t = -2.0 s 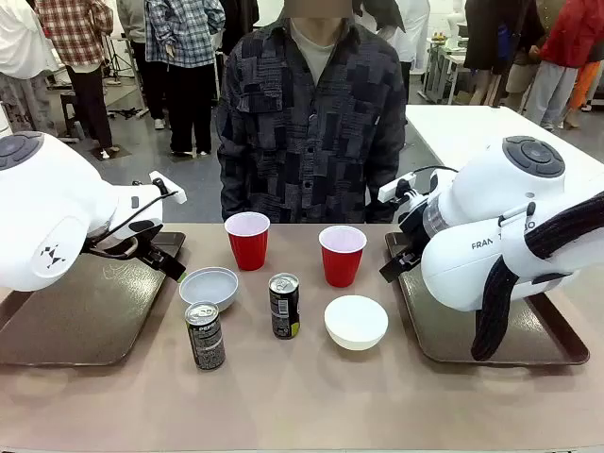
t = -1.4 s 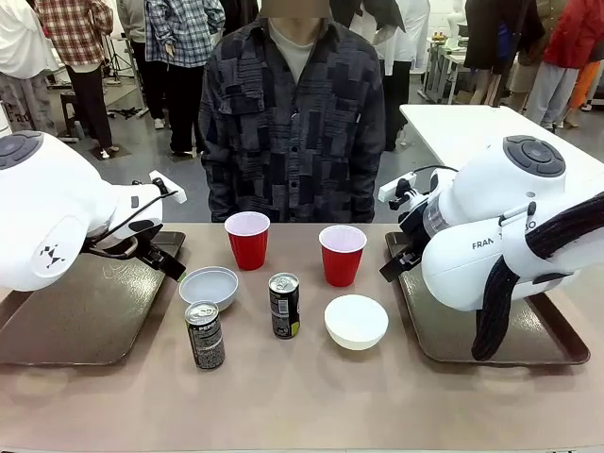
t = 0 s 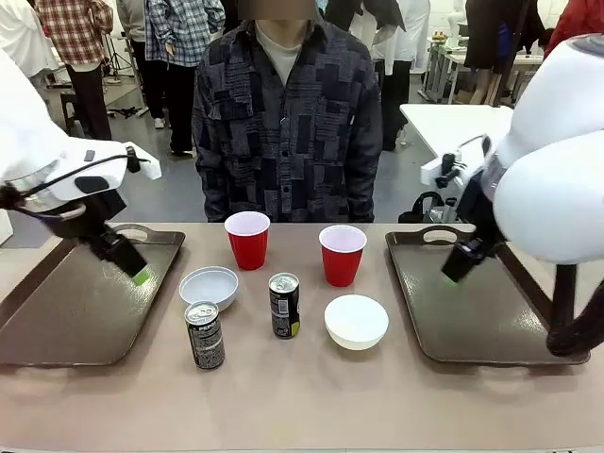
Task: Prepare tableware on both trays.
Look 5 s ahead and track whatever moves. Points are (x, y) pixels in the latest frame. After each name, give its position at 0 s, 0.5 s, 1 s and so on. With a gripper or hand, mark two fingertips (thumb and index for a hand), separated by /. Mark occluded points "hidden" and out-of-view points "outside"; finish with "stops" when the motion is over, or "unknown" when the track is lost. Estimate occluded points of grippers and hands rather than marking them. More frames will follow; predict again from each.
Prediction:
red plastic cup: (247, 240) (247, 240) (247, 240) (247, 240) (247, 240) (247, 240) (247, 240) (247, 240) (247, 240) (247, 240) (247, 223)
hand on the left: outside outside outside outside outside outside outside outside (222, 215)/(212, 225) (253, 232)/(223, 247) (262, 221)/(232, 243)
robot's left gripper: (144, 279)/(111, 255) (135, 286)/(101, 262) (83, 229)/(63, 237) (4, 202)/(1, 239) outside outside stops
robot's right gripper: (486, 255)/(451, 283) (507, 260)/(470, 288) (531, 249)/(513, 250) (591, 242)/(596, 208) outside outside outside outside outside outside (580, 244)/(554, 213)

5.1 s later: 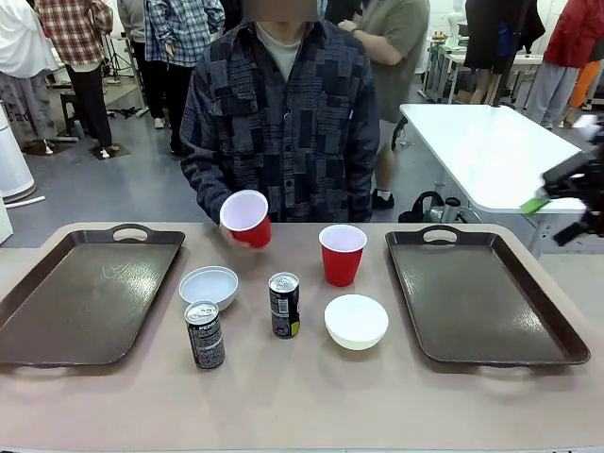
red plastic cup: (246, 219) (269, 105) (248, 117) (147, 177) (77, 237) (67, 251) (76, 251) stops
white bowl: (356, 322) (356, 322) (356, 322) (356, 322) (356, 322) (356, 322) (354, 319) (354, 314) (353, 309) (391, 298) (439, 285)
hand on the left: (262, 217)/(233, 241) (243, 118)/(286, 131) (223, 132)/(249, 141) (165, 173)/(130, 191) (105, 237)/(67, 243) (107, 247)/(79, 233) (153, 227)/(141, 224) outside outside outside outside
robot's right gripper: (558, 242)/(527, 213) (488, 251)/(443, 234) (459, 297)/(411, 295) (462, 288)/(415, 284) (410, 300)/(363, 304) (385, 325)/(374, 326) (375, 320)/(374, 320) (373, 314)/(370, 314) (377, 311)/(374, 312) (386, 275)/(383, 275) (430, 275)/(428, 276)

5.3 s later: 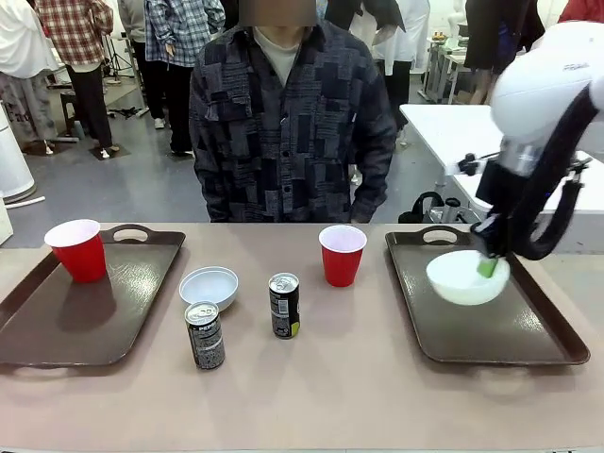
black Pepsi can: (284, 306) (284, 306) (284, 306) (278, 258) (270, 198) (262, 138) (286, 111) (345, 137) (428, 217) (461, 255) (460, 255)
white bowl: (468, 277) (480, 270) (492, 263) (491, 268) (487, 277) (483, 286) (487, 300) (490, 309) stops
hand on the right: outside outside (267, 275)/(307, 289) (270, 233)/(290, 249) (274, 181)/(269, 200) (278, 129)/(247, 151) (304, 107)/(271, 116) (355, 132)/(335, 136) (411, 212)/(437, 212) (449, 254)/(476, 250) outside
robot's right gripper: (487, 273)/(485, 274) (519, 257)/(517, 258) (512, 260)/(510, 260) (507, 268)/(505, 268) (501, 278)/(499, 279) (500, 286)/(498, 286) (500, 303)/(498, 303) (524, 304)/(500, 307) (563, 282)/(527, 291) (586, 242)/(536, 247) (580, 250)/(536, 256)

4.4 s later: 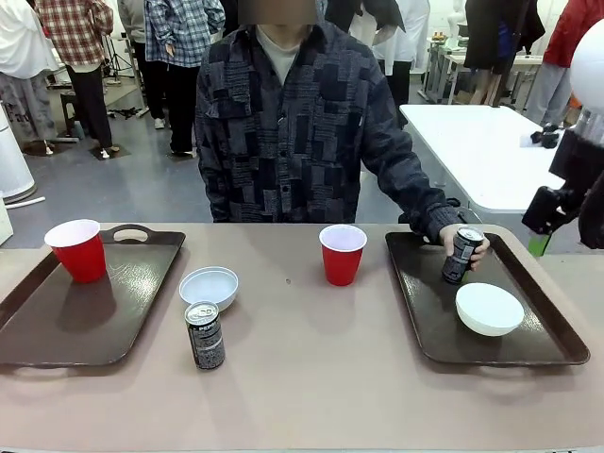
black Pepsi can: (205, 335) (205, 335) (205, 335) (205, 335) (205, 335) (205, 335) (205, 335) (205, 335) (206, 332) (221, 260) (255, 127)
hand on the left: outside outside outside outside outside outside (220, 203)/(219, 214) (214, 262)/(196, 282) (221, 296)/(193, 316) (226, 246)/(217, 269) (238, 113)/(270, 134)
robot's left gripper: outside outside outside outside (85, 225)/(46, 213) (152, 251)/(109, 239) (178, 243)/(136, 232) (165, 246)/(123, 236) (57, 261)/(21, 250) (60, 262)/(22, 250) (96, 255)/(54, 245)
robot's right gripper: (583, 246)/(536, 252) (581, 249)/(536, 255) (580, 250)/(536, 256) (602, 239)/(565, 222) outside outside outside stops

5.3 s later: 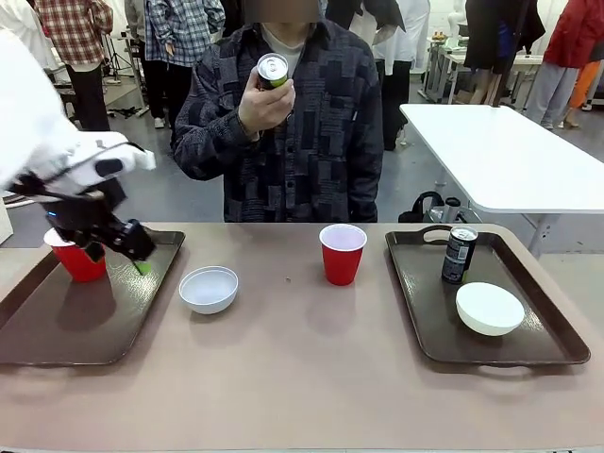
black Pepsi can: (273, 83) (252, 121) (187, 199) (133, 247) stops
hand on the left: (255, 70)/(291, 82) (249, 108)/(264, 120) (202, 187)/(184, 196) (160, 230)/(137, 235) (195, 209)/(187, 217) outside outside outside outside outside outside
robot's left gripper: (150, 272)/(107, 260) (185, 273)/(143, 262) (154, 299)/(113, 278) (114, 310)/(75, 280) (124, 308)/(85, 282) (187, 286)/(144, 275) (211, 276)/(169, 271) (204, 286)/(173, 283) (193, 294)/(182, 293) (191, 294)/(185, 294) (190, 285)/(188, 285)

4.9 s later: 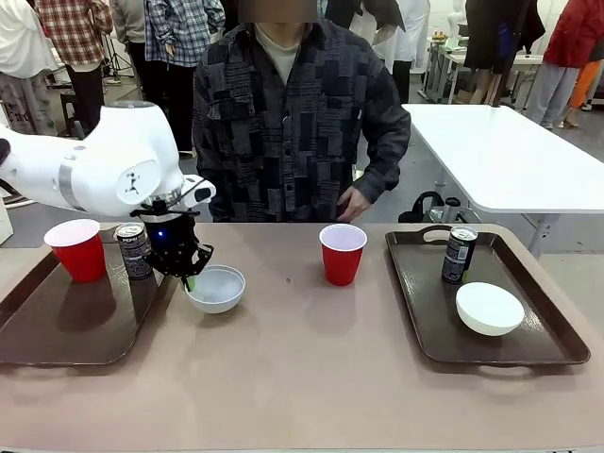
red plastic cup: (342, 255) (342, 255) (340, 254) (322, 198) (303, 141) (297, 112) (414, 236) (429, 268) stops
pale blue-grey bowl: (215, 289) (174, 252) (92, 260) (91, 278) (90, 296) (90, 311) stops
hand on the right: (338, 203)/(338, 220) (352, 225)/(379, 245) (336, 243)/(358, 260) (328, 194)/(329, 209) (319, 145)/(300, 157) (323, 121)/(291, 130) (389, 226)/(439, 241) (402, 268)/(452, 271) (396, 207)/(412, 204) outside outside
robot's left gripper: (191, 288)/(189, 288) (145, 253)/(143, 253) (67, 259)/(65, 259) (66, 279)/(64, 279) (66, 304)/(64, 303) (70, 310)/(63, 310) (83, 306)/(49, 304) (81, 298)/(41, 293) (75, 277)/(30, 269) (69, 262)/(22, 253) (69, 263)/(23, 255)

